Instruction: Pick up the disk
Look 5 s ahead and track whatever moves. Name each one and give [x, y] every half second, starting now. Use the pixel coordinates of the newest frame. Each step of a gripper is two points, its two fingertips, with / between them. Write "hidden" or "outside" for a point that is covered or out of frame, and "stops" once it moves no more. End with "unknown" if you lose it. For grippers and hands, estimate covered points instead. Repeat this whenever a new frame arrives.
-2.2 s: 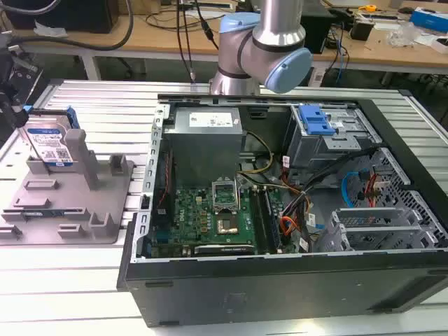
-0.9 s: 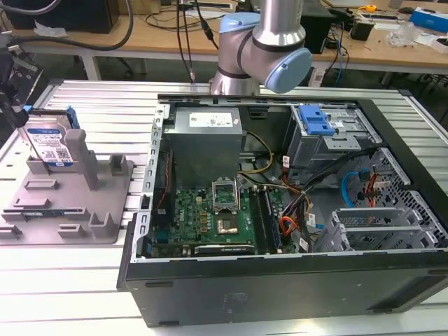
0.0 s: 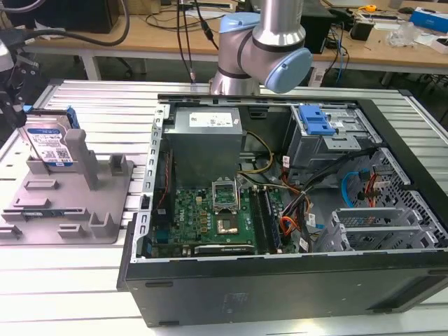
black two-finger gripper: [19, 127]/[25, 115] [19, 127]/[23, 116] [19, 127]/[20, 116] [20, 126]/[15, 118] [23, 125]/[10, 120] [29, 121]/[5, 123] [33, 118]/[2, 126] [32, 117]/[2, 128] [31, 117]/[2, 131] [28, 118]/[3, 134] [27, 118]/[5, 136]

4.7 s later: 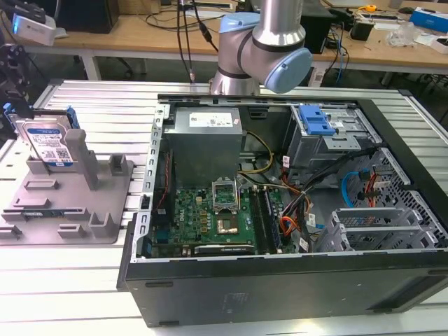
black two-finger gripper: [28, 118]/[4, 135] [27, 118]/[5, 136] [26, 110]/[8, 128] [25, 101]/[10, 119] [24, 96]/[9, 113] [22, 91]/[8, 107] [24, 94]/[10, 110] [25, 98]/[13, 114] [27, 101]/[15, 117] [28, 105]/[17, 120] [30, 108]/[19, 123]

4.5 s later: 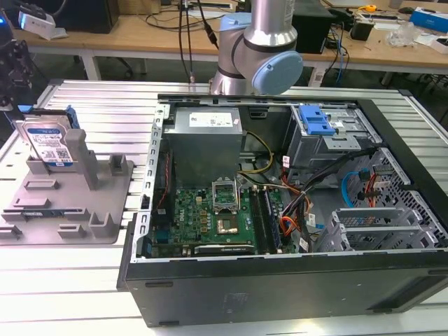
black two-finger gripper: [28, 105]/[17, 120] [30, 108]/[19, 123] [32, 111]/[20, 126] [34, 114]/[22, 129] [35, 116]/[23, 130] [36, 116]/[24, 131] [36, 117]/[24, 131] [36, 117]/[24, 132] [35, 118]/[24, 132] [34, 121]/[26, 133] [33, 122]/[26, 133]

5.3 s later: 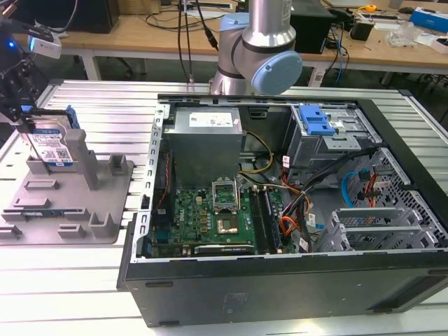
hard disk in blue caddy: [49, 139] [49, 139] [49, 139] [49, 138] [49, 138] [50, 138] [50, 138] [48, 134] [44, 127] [39, 114] [32, 99]
black two-finger gripper: [32, 123]/[27, 133] [32, 124]/[27, 133] [32, 124]/[27, 134] [32, 124]/[27, 133] [32, 125]/[27, 133] [32, 125]/[28, 133] [32, 125]/[28, 133] [30, 121]/[26, 129] [26, 113]/[21, 120] [17, 98]/[13, 105] outside

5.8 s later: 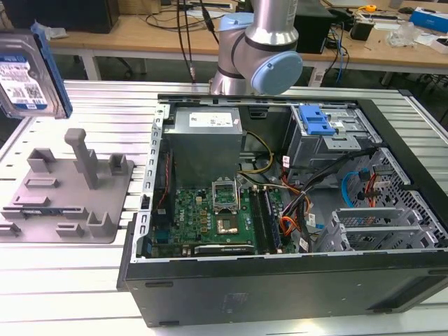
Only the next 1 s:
hard disk in blue caddy: [20, 74] [13, 59] [6, 44]

